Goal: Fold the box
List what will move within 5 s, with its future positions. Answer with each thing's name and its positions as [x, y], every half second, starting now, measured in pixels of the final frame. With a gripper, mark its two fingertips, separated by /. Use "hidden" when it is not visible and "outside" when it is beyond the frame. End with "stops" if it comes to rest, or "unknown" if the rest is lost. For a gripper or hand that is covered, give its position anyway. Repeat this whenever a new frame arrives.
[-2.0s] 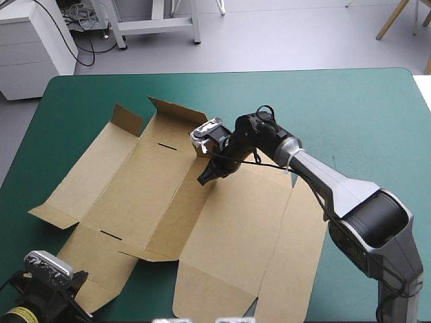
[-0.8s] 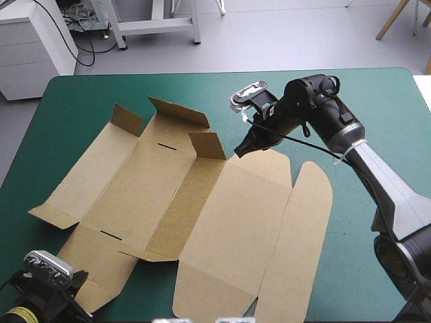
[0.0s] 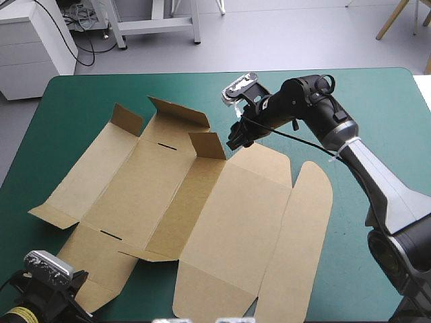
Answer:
brown cardboard box: [189, 214] [189, 214] [189, 214] [194, 216] [209, 221] [218, 225] [220, 227] stops
left gripper: [84, 272]/[88, 275] [84, 272]/[88, 275] [84, 272]/[88, 275] [84, 268]/[88, 270] [85, 256]/[89, 259] [83, 249]/[88, 252] [82, 251]/[86, 253] [81, 255]/[86, 258] [80, 258]/[85, 261] [79, 260]/[84, 262] [80, 254]/[84, 256]
right gripper: [235, 146]/[249, 132] [221, 149]/[231, 135] [210, 154]/[215, 145] [212, 155]/[215, 151] [218, 157]/[219, 154] [220, 158]/[220, 155] [232, 147]/[235, 139] [252, 129]/[260, 114] [300, 164]/[311, 153] [354, 212]/[368, 207] [396, 250]/[413, 250]

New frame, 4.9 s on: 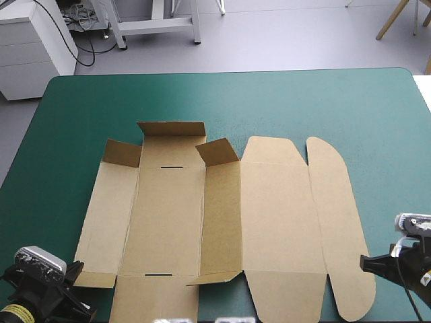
brown cardboard box: [221, 227] [221, 227] [221, 227] [221, 227] [221, 227] [221, 227] [221, 227] [221, 227] [222, 227] [225, 227] [224, 218]
left gripper: [79, 262]/[84, 264] [83, 223]/[87, 225] [87, 185]/[90, 187] [67, 147]/[71, 149] [15, 163]/[18, 166] [34, 196]/[35, 202] [60, 211]/[57, 220] [87, 225]/[80, 237] [118, 241]/[106, 254] [117, 248]/[114, 253] [114, 221]/[112, 224]
right gripper: [397, 250]/[414, 250] [393, 249]/[408, 249] [388, 247]/[401, 248] [384, 247]/[394, 248] [374, 252]/[377, 254] [373, 251]/[376, 254] stops

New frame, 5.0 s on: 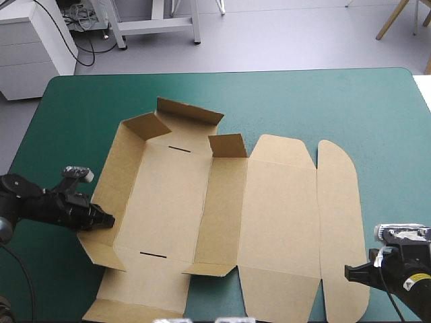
brown cardboard box: [224, 217] [228, 205] [249, 217] [253, 221] [254, 224] stops
left gripper: [114, 220]/[112, 223] [135, 143]/[133, 140] [170, 140]/[170, 137] [188, 142]/[188, 139] [201, 145]/[201, 142] [214, 148]/[214, 145] [214, 148]/[214, 145] [214, 148]/[214, 145] [214, 148]/[214, 145] [213, 148]/[213, 145] [209, 147]/[209, 144]
right gripper: [370, 251]/[373, 254] [370, 251]/[373, 254] [370, 251]/[373, 254] [369, 251]/[373, 254] [369, 251]/[373, 254] [368, 250]/[373, 253] [362, 242]/[372, 244] [363, 191]/[379, 192] [357, 133]/[380, 134] [341, 134]/[370, 135] [340, 127]/[370, 129]

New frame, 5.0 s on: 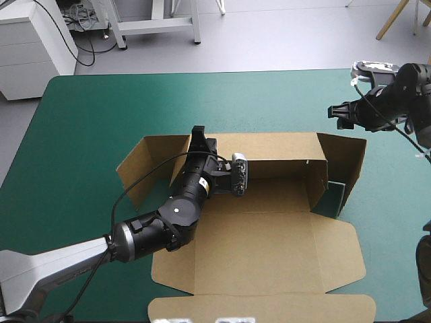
brown cardboard box: [251, 227] [251, 226] [250, 226] [247, 227] [246, 227] [245, 227] [245, 227] [244, 226] [242, 223] [240, 223] [235, 228]
left gripper: [209, 147]/[209, 144] [207, 147]/[207, 144] [207, 147]/[207, 144] [205, 147]/[205, 144] [207, 147]/[207, 144] [208, 148]/[208, 144] [208, 148]/[208, 145] [208, 147]/[208, 144] [200, 146]/[200, 143] [201, 149]/[200, 133] [209, 160]/[208, 135]
right gripper: [340, 127]/[370, 129] [344, 128]/[374, 130] [341, 140]/[369, 142] [337, 167]/[363, 168] [321, 192]/[335, 196] [315, 191]/[328, 195] [303, 187]/[317, 197] [301, 179]/[317, 185] [297, 169]/[315, 173] [297, 168]/[314, 171] [298, 171]/[312, 174]

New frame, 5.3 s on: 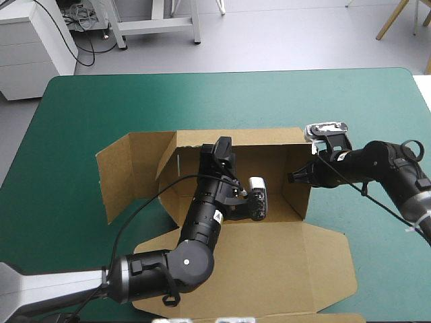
brown cardboard box: [230, 232] [236, 219] [234, 219] [234, 219] [234, 219] [240, 222] [254, 219] [254, 206] [247, 199] [232, 200] [206, 208]
left gripper: [215, 170]/[215, 144] [160, 128]/[142, 102] [92, 135]/[60, 125] [75, 139]/[49, 134] [58, 144]/[39, 142] [48, 147]/[33, 147] [54, 146]/[45, 147] [78, 144]/[81, 148] [112, 137]/[114, 142] [134, 137]/[135, 142] [136, 148]/[136, 153]
right gripper: [298, 175]/[312, 178] [293, 152]/[311, 151] [292, 148]/[315, 145] [291, 152]/[310, 150] [291, 157]/[305, 156] [294, 159]/[300, 158] [303, 152]/[308, 151] [313, 135]/[317, 135] [300, 128]/[305, 128] [277, 128]/[282, 128] [245, 138]/[250, 138]

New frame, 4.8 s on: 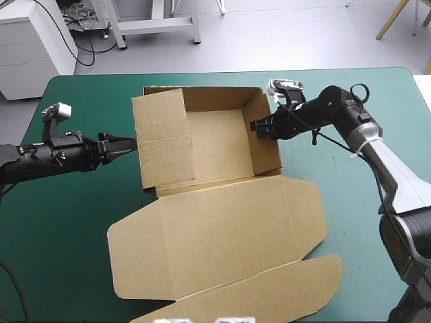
brown cardboard box: [219, 205] [193, 212] [190, 216] [196, 218] [209, 222] [211, 224] stops
left gripper: [138, 141]/[138, 146] [133, 155]/[133, 159] [124, 172]/[124, 177] [129, 172]/[125, 175] [154, 167]/[147, 168] [164, 166]/[148, 165] [169, 167]/[142, 163] [171, 155]/[136, 151] [168, 127]/[130, 122] [146, 95]/[111, 92] [125, 75]/[94, 74]
right gripper: [259, 133]/[263, 133] [231, 143]/[236, 143] [223, 145]/[228, 145] [239, 150]/[243, 150] [262, 158]/[268, 158] [264, 163]/[276, 162] [261, 166]/[280, 165] [259, 162]/[283, 160] [261, 146]/[286, 143] [266, 136]/[292, 133] [271, 132]/[297, 129]

